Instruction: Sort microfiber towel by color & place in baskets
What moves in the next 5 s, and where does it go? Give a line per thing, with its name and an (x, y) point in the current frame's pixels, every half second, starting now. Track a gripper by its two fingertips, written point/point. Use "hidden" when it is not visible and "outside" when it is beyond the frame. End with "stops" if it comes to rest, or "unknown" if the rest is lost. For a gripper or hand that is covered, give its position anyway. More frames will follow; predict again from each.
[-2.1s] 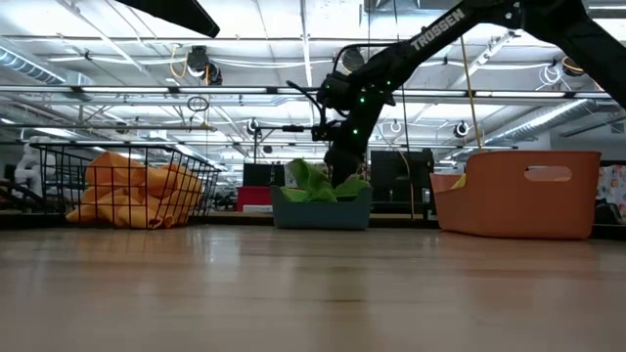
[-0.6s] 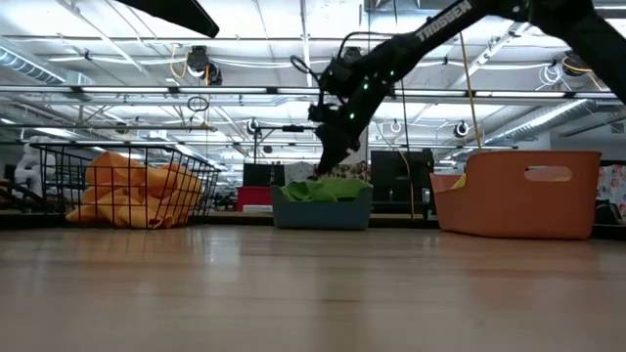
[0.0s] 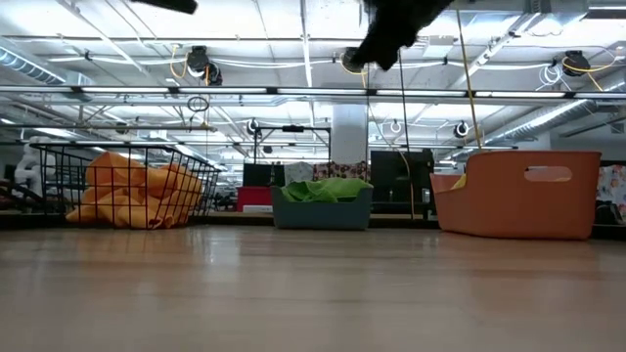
robot's left gripper: (201, 11)/(197, 8) (180, 14)/(180, 14) (166, 64)/(165, 63) (151, 80)/(150, 80) (114, 48)/(114, 48) (106, 17)/(106, 17) (105, 34)/(105, 34) (124, 48)/(124, 48) (129, 63)/(129, 63) (129, 67)/(129, 67) (132, 71)/(132, 71)
robot's right gripper: (348, 68)/(348, 68) (426, 43)/(426, 43) (469, 87)/(469, 87) (494, 118)/(494, 118) (494, 120)/(493, 120) (497, 125)/(497, 125) (520, 95)/(520, 95) (550, 65)/(550, 65) (555, 59)/(555, 59) stops

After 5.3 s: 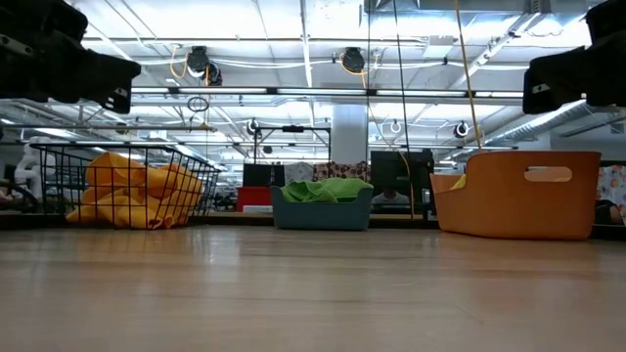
robot's right gripper: (534, 66)/(534, 66) (515, 78)/(515, 78) (508, 83)/(508, 83) stops

